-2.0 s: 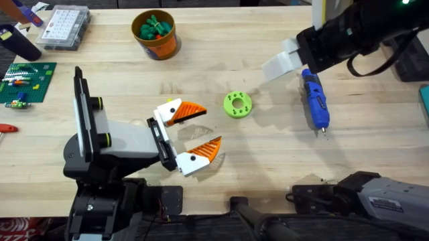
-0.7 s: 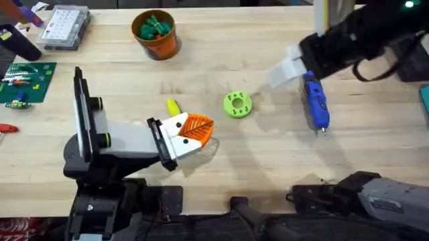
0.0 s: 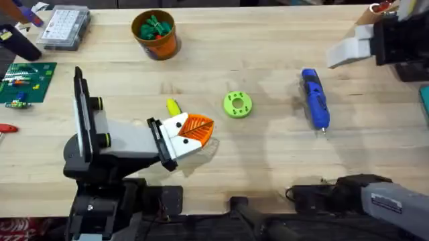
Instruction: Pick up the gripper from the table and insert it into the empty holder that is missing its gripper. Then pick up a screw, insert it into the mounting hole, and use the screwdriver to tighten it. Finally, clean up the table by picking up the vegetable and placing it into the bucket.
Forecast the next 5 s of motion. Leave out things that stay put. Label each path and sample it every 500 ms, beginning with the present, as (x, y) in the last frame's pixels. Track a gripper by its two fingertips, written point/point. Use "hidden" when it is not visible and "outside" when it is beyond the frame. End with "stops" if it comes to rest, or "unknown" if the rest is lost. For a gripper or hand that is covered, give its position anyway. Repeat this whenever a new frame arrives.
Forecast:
blue electric screwdriver: (316, 99) (316, 99) (316, 99) (315, 99) (314, 99) (314, 97) (323, 68) (344, 1) hidden hidden (219, 1)
robot's right gripper: (331, 65)/(376, 61) (303, 84)/(335, 79) (298, 94)/(326, 91) (295, 91)/(322, 89) (304, 91)/(316, 90) (310, 92)/(310, 92) (319, 58)/(319, 58) outside outside outside outside

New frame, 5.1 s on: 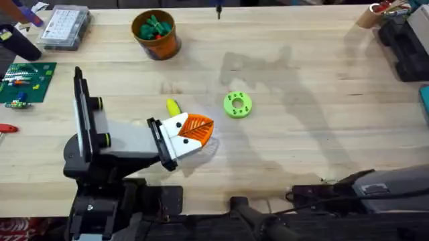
blue electric screwdriver: (219, 1) (225, 1) (229, 1) (193, 5) (158, 9) (146, 12) (150, 21) (153, 34) (151, 42) (149, 47) (147, 52)
robot's right gripper: outside outside outside outside outside outside outside (119, 4)/(119, 4) (120, 24)/(120, 24) (122, 35)/(122, 35) (124, 47)/(124, 47)

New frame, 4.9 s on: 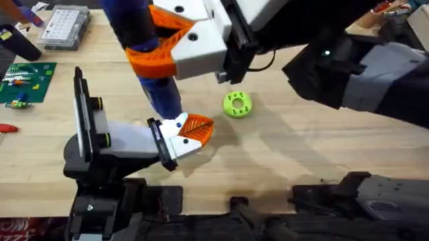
blue electric screwdriver: (147, 51) (148, 56) (149, 60) (149, 60) (151, 60) (151, 60) (151, 61) (150, 62) (150, 63) (139, 35) (135, 17)
robot's right gripper: (123, 42)/(123, 42) (132, 55)/(132, 55) (134, 58)/(134, 58) (134, 58)/(134, 58) (137, 58)/(137, 58) (136, 57)/(136, 57) (134, 61)/(134, 61) (135, 63)/(135, 63) (136, 63)/(136, 63) (111, 21)/(111, 21) outside

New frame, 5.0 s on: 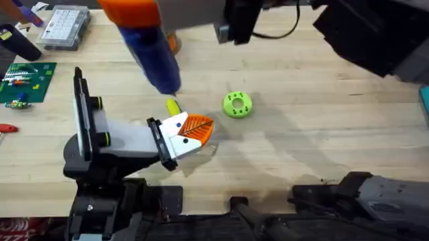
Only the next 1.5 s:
blue electric screwdriver: (135, 17) (220, 23) (256, 46) (286, 65)
robot's right gripper: outside outside (269, 42)/(269, 42) (271, 70)/(271, 70)

